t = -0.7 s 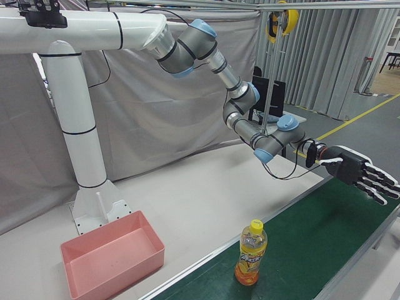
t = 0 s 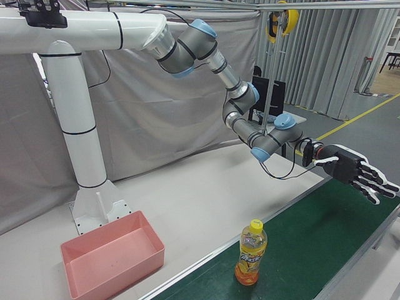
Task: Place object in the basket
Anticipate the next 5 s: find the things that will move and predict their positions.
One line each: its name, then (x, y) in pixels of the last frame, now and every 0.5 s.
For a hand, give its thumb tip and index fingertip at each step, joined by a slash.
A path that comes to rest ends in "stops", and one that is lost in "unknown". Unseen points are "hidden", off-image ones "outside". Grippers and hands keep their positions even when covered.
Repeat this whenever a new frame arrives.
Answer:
orange drink bottle with yellow cap: (251, 254) (251, 254) (251, 254) (251, 254) (251, 254) (251, 254) (251, 254) (241, 249) (217, 238) (193, 227) (167, 221)
five-fingered robot hand: (315, 163)/(386, 182) (292, 179)/(358, 199) (268, 196)/(329, 216) (244, 211)/(304, 242) (234, 221)/(294, 261) (228, 229)/(285, 272) (225, 236)/(267, 264) (215, 237)/(246, 255) (195, 229)/(220, 245) (175, 221)/(193, 235) (151, 215)/(162, 232)

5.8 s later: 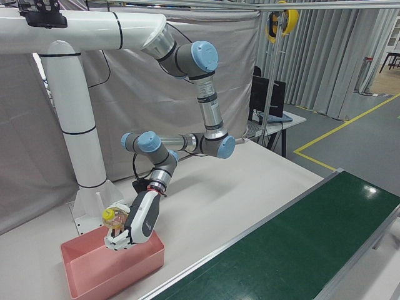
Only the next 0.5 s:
orange drink bottle with yellow cap: (120, 220) (103, 256)

